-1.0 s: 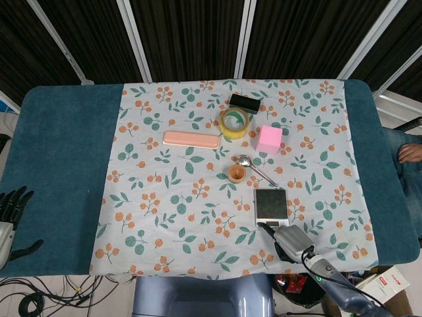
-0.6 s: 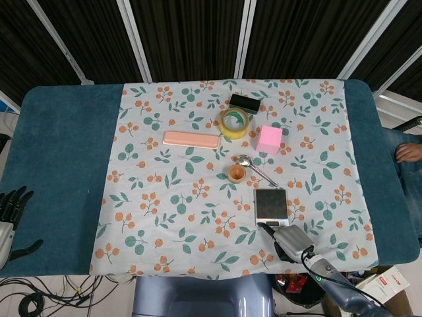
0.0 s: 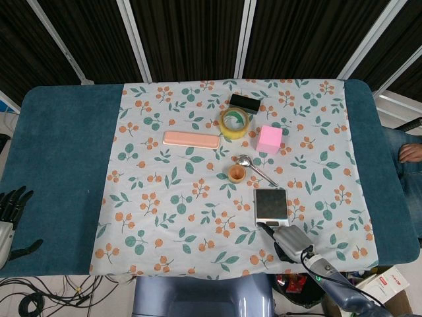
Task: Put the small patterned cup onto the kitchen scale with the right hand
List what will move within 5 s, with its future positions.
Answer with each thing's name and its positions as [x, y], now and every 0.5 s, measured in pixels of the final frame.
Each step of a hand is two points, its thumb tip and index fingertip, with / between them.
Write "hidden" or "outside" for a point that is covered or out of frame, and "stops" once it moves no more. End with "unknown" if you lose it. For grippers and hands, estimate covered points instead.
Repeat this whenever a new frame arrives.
small tan patterned cup: [237, 174] [237, 174] [237, 174] [237, 174] [237, 174] [237, 174] [237, 174] [235, 175] [238, 171] [255, 185] [266, 201]
right robot hand: [280, 257]/[258, 224] [280, 257]/[258, 224] [280, 256]/[257, 225] [281, 248]/[262, 212] [280, 220]/[266, 176] [262, 188]/[258, 149] [239, 182]/[233, 154] [233, 184]/[228, 162] [235, 181]/[231, 161] [253, 196]/[247, 176] [265, 212]/[258, 189]

